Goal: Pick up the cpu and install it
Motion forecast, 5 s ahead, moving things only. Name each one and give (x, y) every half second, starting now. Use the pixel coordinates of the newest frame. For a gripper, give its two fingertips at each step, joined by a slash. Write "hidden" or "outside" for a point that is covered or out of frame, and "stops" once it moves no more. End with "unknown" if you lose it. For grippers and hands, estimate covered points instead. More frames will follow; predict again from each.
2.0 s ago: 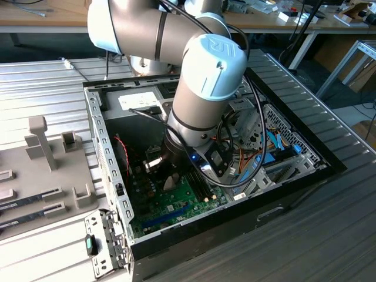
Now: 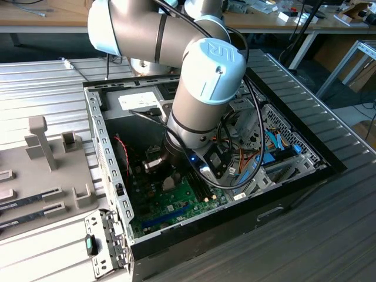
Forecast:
gripper: (175, 180)/(162, 184) (177, 179)/(159, 184) (178, 176)/(160, 181) (180, 175)/(171, 178) (186, 173)/(185, 173) (188, 170)/(188, 170) (189, 169)/(188, 169) (189, 169)/(188, 169) (188, 167)/(188, 167) (187, 163)/(186, 163) (185, 159)/(185, 159)

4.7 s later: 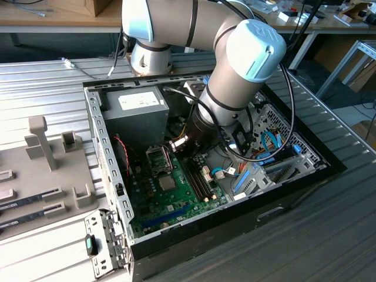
gripper: (186, 162)/(186, 162) (184, 158)/(184, 158) (183, 158)/(183, 158) (182, 155)/(182, 155) (181, 151)/(180, 151) (179, 150)/(179, 150) (177, 148)/(177, 149) (176, 147)/(176, 147) (174, 148)/(174, 148) (173, 149)/(172, 149) (173, 145)/(173, 145)

